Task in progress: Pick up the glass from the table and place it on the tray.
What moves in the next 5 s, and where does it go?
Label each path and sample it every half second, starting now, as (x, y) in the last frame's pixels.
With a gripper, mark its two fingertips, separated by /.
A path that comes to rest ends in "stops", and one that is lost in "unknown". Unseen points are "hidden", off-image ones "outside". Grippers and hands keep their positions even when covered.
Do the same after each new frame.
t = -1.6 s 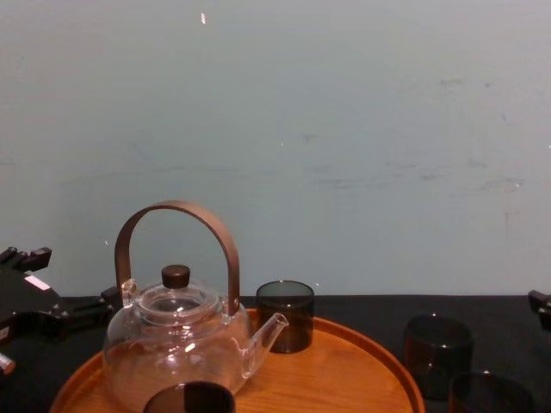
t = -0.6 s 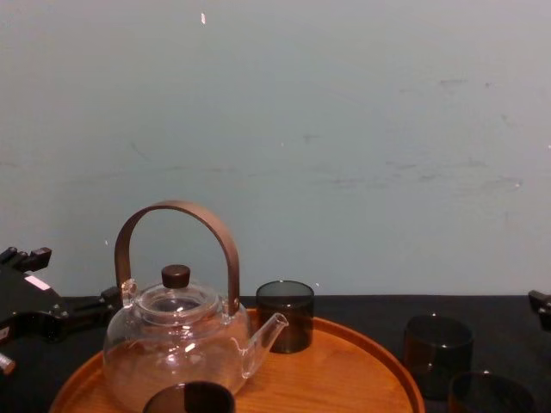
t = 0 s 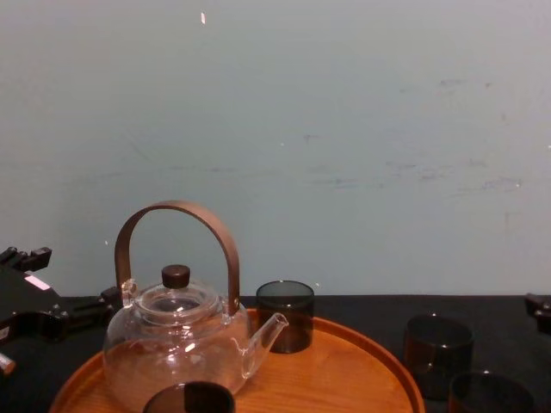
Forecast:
right gripper: (529, 304)/(549, 273) (516, 331)/(549, 298) (507, 355)/(549, 320) (502, 375)/(549, 338) (499, 397)/(549, 357) (499, 408)/(549, 369) (498, 411)/(549, 374) (484, 406)/(540, 368) (469, 409)/(526, 371) (459, 411)/(515, 379) (455, 411)/(511, 385)

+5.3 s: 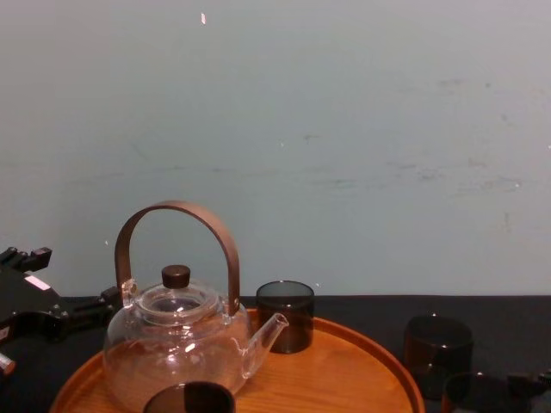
smoky glass cup: (485, 399) (482, 398) (480, 396) (464, 389) (426, 374) (388, 358) (354, 358) (335, 377) (331, 389) stops
right gripper: (455, 411)/(511, 386) (455, 411)/(509, 382) (455, 410)/(507, 378) (440, 401)/(491, 365) (402, 378)/(454, 341) (364, 355)/(417, 316) (330, 351)/(384, 310) (310, 379)/(364, 336) (305, 404)/(358, 358) (303, 411)/(357, 365) (303, 411)/(357, 365)

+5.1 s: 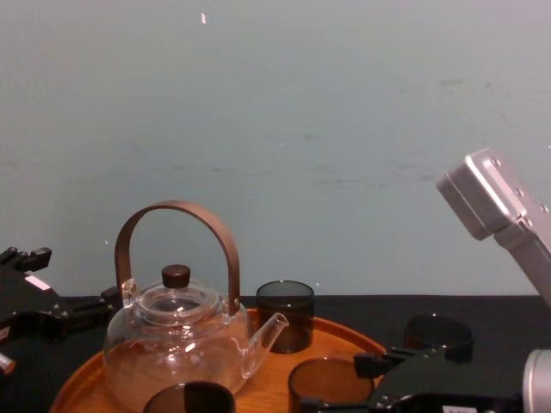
right gripper: (303, 411)/(357, 365) (303, 411)/(362, 363) (321, 403)/(379, 353) (361, 378)/(416, 329) (436, 351)/(484, 315) (511, 324)/(549, 301) (493, 326)/(547, 305) (462, 336)/(517, 310) (449, 336)/(503, 309) (428, 329)/(481, 302) (417, 331)/(471, 303)

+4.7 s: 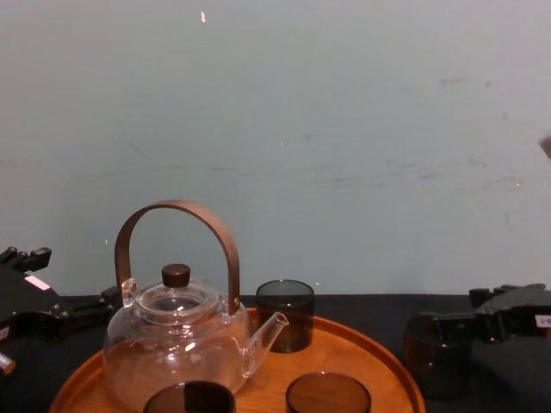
smoky glass cup: (438, 356) (438, 356) (438, 356) (438, 356) (438, 356) (437, 356) (437, 356) (439, 350) (438, 337) (430, 322) (410, 304)
right gripper: (419, 327)/(473, 299) (416, 334)/(469, 306) (413, 340)/(466, 313) (410, 347)/(463, 321) (411, 348)/(464, 323) (414, 345)/(462, 322) (414, 344)/(462, 321) (414, 335)/(461, 313) (414, 322)/(460, 298) (407, 307)/(454, 282) (388, 289)/(434, 264)

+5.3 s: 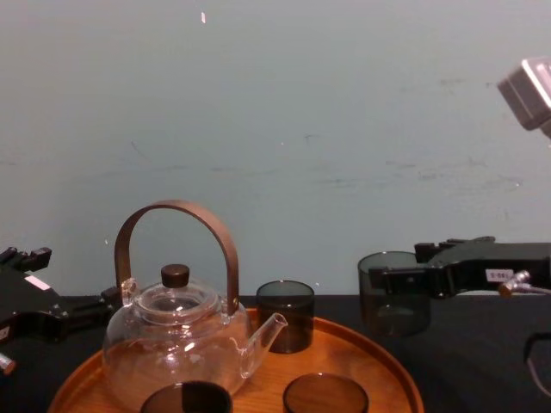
smoky glass cup: (394, 293) (373, 304) (359, 314) (352, 319) (349, 326) (347, 333) (348, 338) (350, 344) (351, 351) (351, 351) (353, 358)
right gripper: (372, 278)/(418, 253) (350, 290)/(396, 264) (336, 302)/(381, 274) (329, 307)/(374, 278) (325, 314)/(370, 286) (323, 321)/(368, 292) (325, 327)/(369, 297) (326, 333)/(370, 302) (328, 338)/(372, 310) stops

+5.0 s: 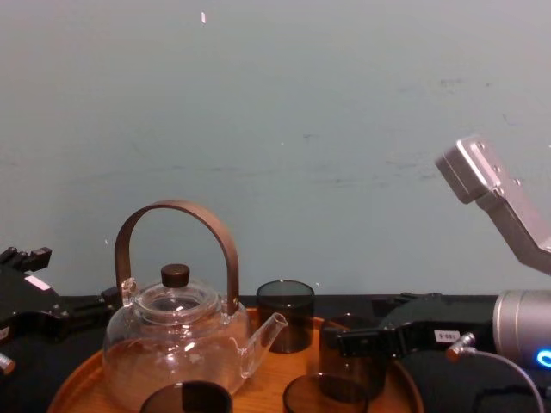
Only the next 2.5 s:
right gripper: (326, 339)/(375, 308) (340, 310)/(388, 279) (388, 272)/(439, 242) (470, 265)/(524, 235) (517, 291)/(541, 261) (545, 307)/(549, 277)

